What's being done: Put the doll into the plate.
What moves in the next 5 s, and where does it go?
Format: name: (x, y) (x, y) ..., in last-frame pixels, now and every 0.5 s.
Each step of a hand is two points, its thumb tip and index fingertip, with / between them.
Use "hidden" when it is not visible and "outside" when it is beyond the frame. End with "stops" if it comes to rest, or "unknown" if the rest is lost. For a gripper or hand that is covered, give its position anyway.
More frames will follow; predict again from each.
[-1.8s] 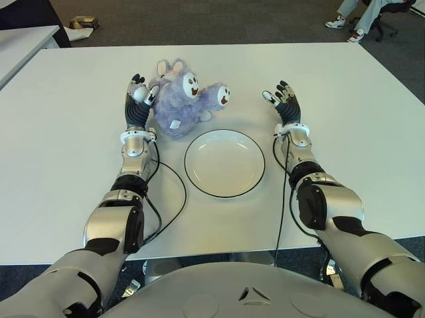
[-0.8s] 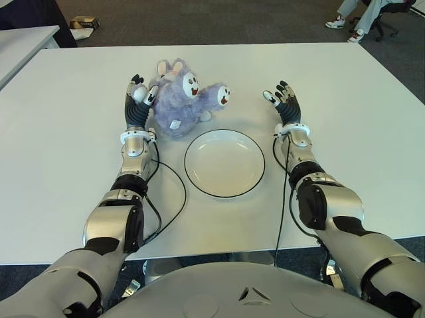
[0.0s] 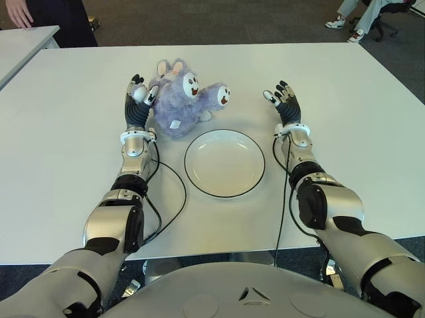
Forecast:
human hand: (33, 21)/(30, 27) (39, 12)/(37, 19) outside outside outside outside outside outside outside outside outside

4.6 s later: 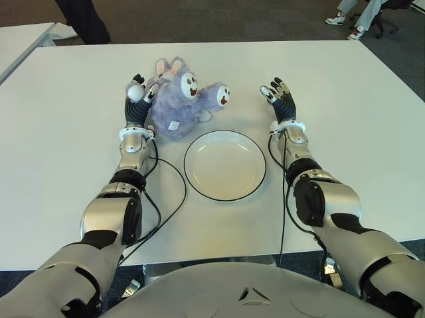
human hand: outside outside outside outside outside outside outside outside outside (299, 8)/(296, 17) (346, 15)/(339, 24)

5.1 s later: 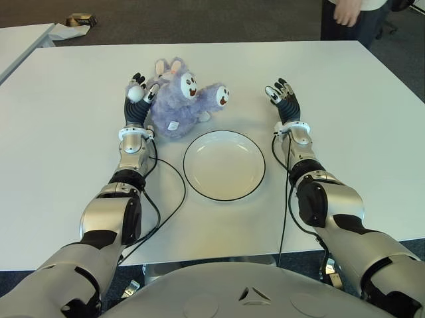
human hand: (357, 17)/(350, 26) (400, 23)/(393, 32) (408, 42)/(398, 50) outside outside outside outside outside outside outside outside

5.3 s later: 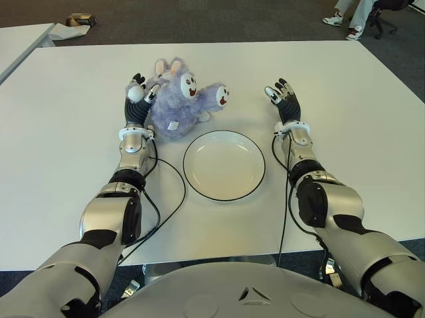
purple plush doll: (177, 101) (179, 100) (181, 105) (183, 111) (183, 107) (183, 107) (183, 108) (185, 113) (185, 108) stops
left robot hand: (158, 84)/(134, 79) (160, 85)/(137, 79) (163, 91)/(140, 85) (164, 98)/(142, 92) (164, 93)/(141, 87) (165, 93)/(141, 87) (165, 94)/(142, 89) (166, 100)/(143, 93) (165, 94)/(142, 88) stops
right robot hand: (267, 87)/(281, 79) (269, 86)/(283, 77) (270, 89)/(284, 80) (270, 95)/(284, 85) (270, 91)/(285, 81) (270, 91)/(285, 81) (271, 92)/(285, 83) (271, 97)/(285, 88) (273, 90)/(286, 82) stops

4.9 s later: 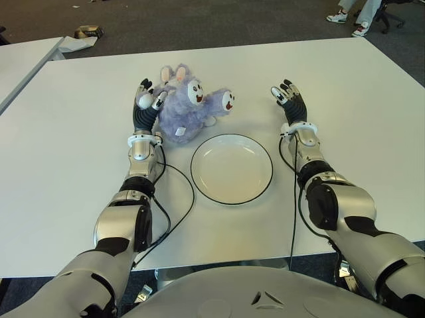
left robot hand: (166, 92)/(141, 85) (166, 92)/(141, 85) (165, 92)/(141, 85) (164, 92)/(141, 85) (163, 93)/(140, 86) (162, 94)/(140, 87) (161, 93)/(139, 87) (158, 87)/(135, 79) (157, 86)/(134, 79) stops

